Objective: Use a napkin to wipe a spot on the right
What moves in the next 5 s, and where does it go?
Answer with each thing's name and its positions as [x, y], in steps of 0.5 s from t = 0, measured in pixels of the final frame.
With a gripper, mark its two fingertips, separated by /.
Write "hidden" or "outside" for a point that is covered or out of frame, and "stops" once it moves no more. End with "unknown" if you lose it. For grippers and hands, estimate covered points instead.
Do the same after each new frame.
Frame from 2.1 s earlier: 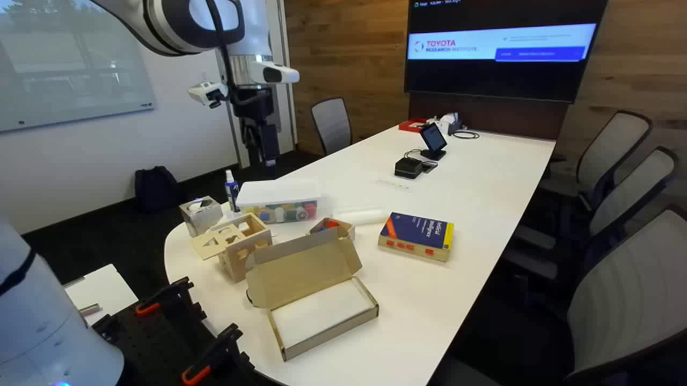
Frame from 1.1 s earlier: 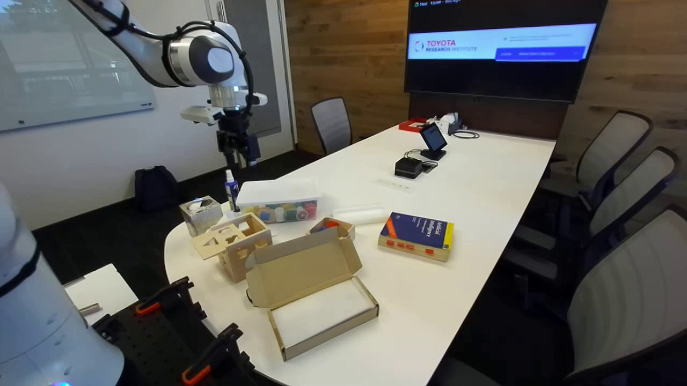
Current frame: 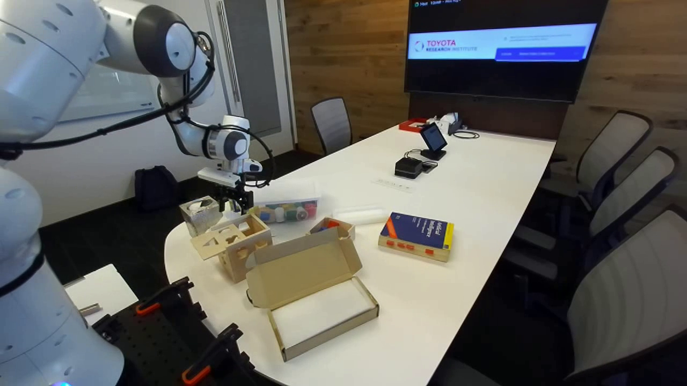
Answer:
white paper napkin: [227, 219] [227, 219] [227, 219] [225, 219] [230, 224] [236, 219] [247, 204] [271, 200] [287, 211] [286, 226] [281, 234]
gripper: [243, 217]/[223, 211] [242, 226]/[222, 219] [239, 223]/[225, 217] [234, 217]/[233, 217] [232, 227]/[232, 226] [243, 209]/[242, 209] [253, 180]/[253, 180] [270, 171]/[270, 171] [288, 187]/[288, 187] [281, 213]/[281, 213] [269, 243]/[269, 243]

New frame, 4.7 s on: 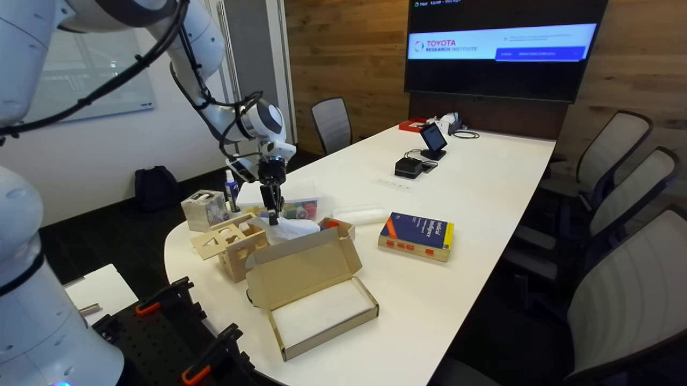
white paper napkin: [286, 231] [279, 235] [273, 240] [273, 246] hidden [254, 273] [248, 280] [246, 285] [250, 286] [259, 286] hidden
gripper: [275, 225]/[275, 225] [271, 243]/[271, 243] [275, 228]/[276, 228] [278, 251]/[278, 251] [268, 261]/[268, 261] [248, 264]/[248, 264] [228, 272]/[228, 272] [227, 268]/[227, 268] [241, 266]/[241, 266] [251, 267]/[251, 268] [269, 263]/[269, 263]

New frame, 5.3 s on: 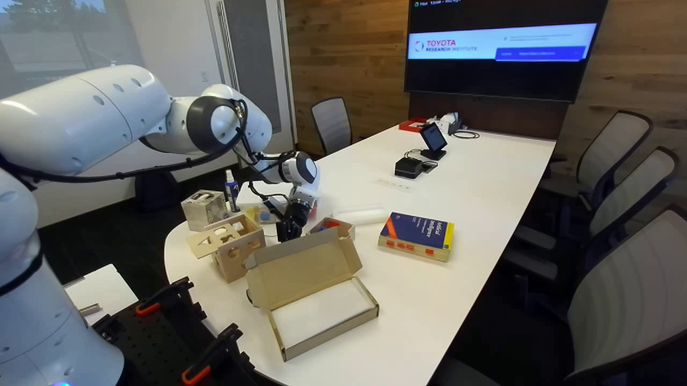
gripper: [283, 260]/[283, 260] [302, 252]/[302, 252] [308, 247]/[308, 247] [316, 244]/[316, 244] [308, 246]/[308, 246] [282, 256]/[282, 256] [266, 269]/[266, 269] [250, 282]/[250, 282] [257, 279]/[257, 279] [275, 270]/[275, 270] [290, 266]/[290, 266]

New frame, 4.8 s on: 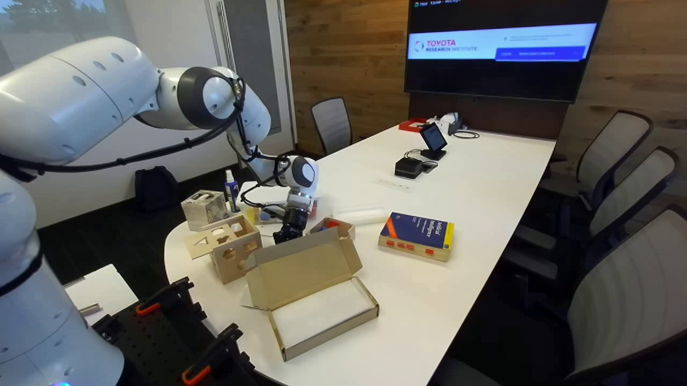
white paper napkin: [269, 284] [280, 275] hidden [309, 218] [289, 219] [264, 220] [237, 218] [228, 223] stops
gripper: [284, 267]/[284, 267] [299, 261]/[299, 261] [306, 239]/[306, 239] [306, 200]/[306, 200] [288, 191]/[288, 191] [248, 201]/[248, 201] [226, 203]/[226, 203] [230, 212]/[226, 208] [243, 212]/[229, 201] [252, 200]/[241, 190] [248, 191]/[243, 186]

